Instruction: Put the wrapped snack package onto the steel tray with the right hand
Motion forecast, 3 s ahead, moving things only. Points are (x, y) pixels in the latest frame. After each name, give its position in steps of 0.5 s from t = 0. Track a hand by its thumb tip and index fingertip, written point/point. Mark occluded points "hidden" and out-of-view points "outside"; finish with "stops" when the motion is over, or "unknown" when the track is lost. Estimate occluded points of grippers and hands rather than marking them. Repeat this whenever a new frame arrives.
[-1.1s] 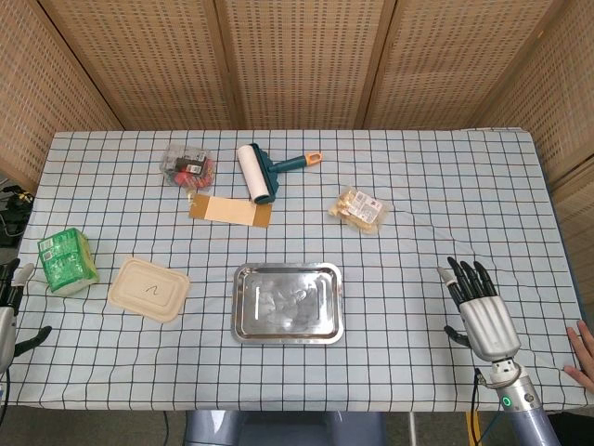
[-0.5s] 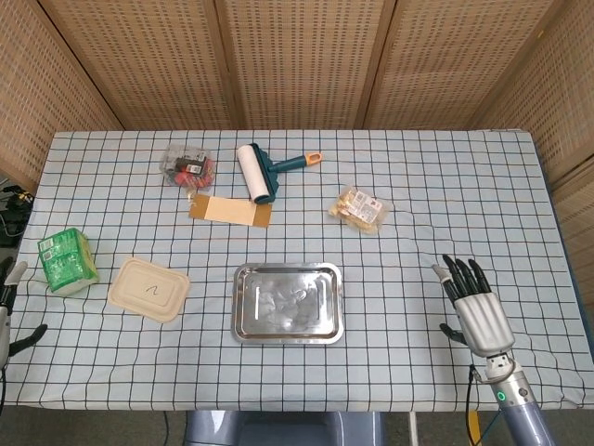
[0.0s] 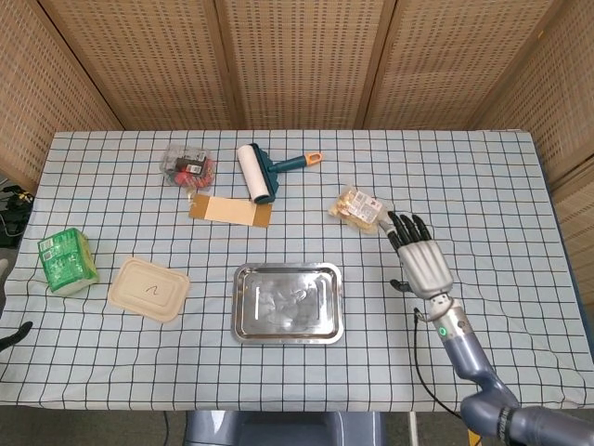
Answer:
clear wrapped snack package: (360, 210) (360, 210) (360, 209) (349, 210) (319, 221) (280, 263) (289, 298)
left robot hand: (31, 323)/(6, 260) (34, 321)/(11, 258) (40, 322)/(19, 260) (41, 322)/(21, 260) (38, 321)/(16, 259) stops
right robot hand: (392, 282)/(381, 221) (360, 241)/(355, 185) (362, 231)/(360, 179) (353, 230)/(351, 187) (325, 238)/(320, 206) (289, 278)/(278, 240) (290, 303)/(269, 251)

